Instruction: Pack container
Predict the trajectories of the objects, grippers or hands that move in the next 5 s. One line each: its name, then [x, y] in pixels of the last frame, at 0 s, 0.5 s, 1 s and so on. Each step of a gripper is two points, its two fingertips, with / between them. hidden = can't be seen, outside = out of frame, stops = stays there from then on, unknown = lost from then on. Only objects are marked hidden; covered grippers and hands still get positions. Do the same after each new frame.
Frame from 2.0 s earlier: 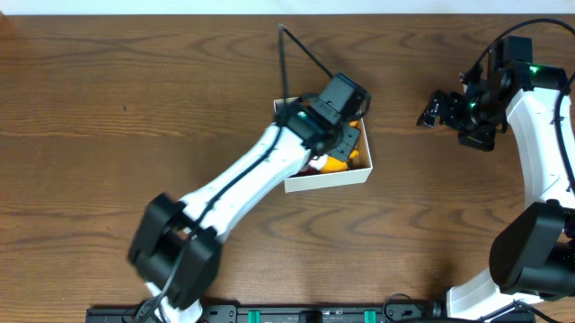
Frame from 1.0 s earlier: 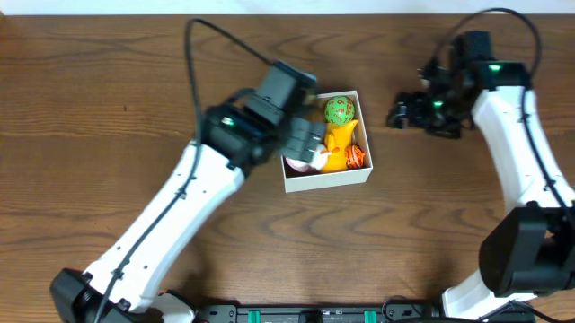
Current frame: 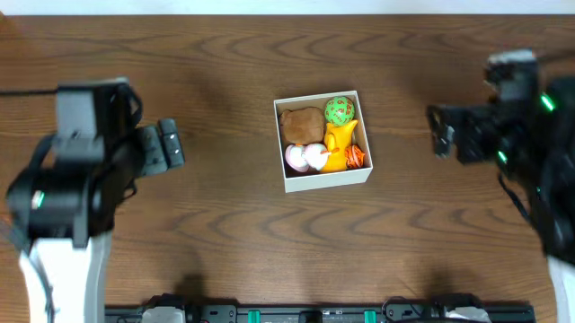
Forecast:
robot's right gripper: [433, 112]/[493, 105] [454, 129]/[522, 121] [447, 158]/[511, 151] [448, 151]/[513, 144] [473, 156]/[545, 155] [454, 188]/[515, 191] [442, 199]/[495, 204] [433, 206]/[483, 211] [428, 208]/[476, 213] [424, 210]/[471, 215] [424, 210]/[471, 215]

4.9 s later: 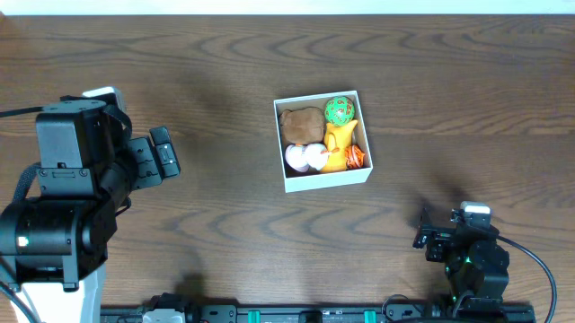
robot's left gripper: [105, 154]/[164, 141] [105, 154]/[164, 141] [105, 154]/[164, 141] [105, 154]/[164, 141] [92, 150]/[154, 137] [119, 182]/[172, 170] [126, 184]/[177, 173] [133, 183]/[181, 173] [141, 189]/[187, 179] stops

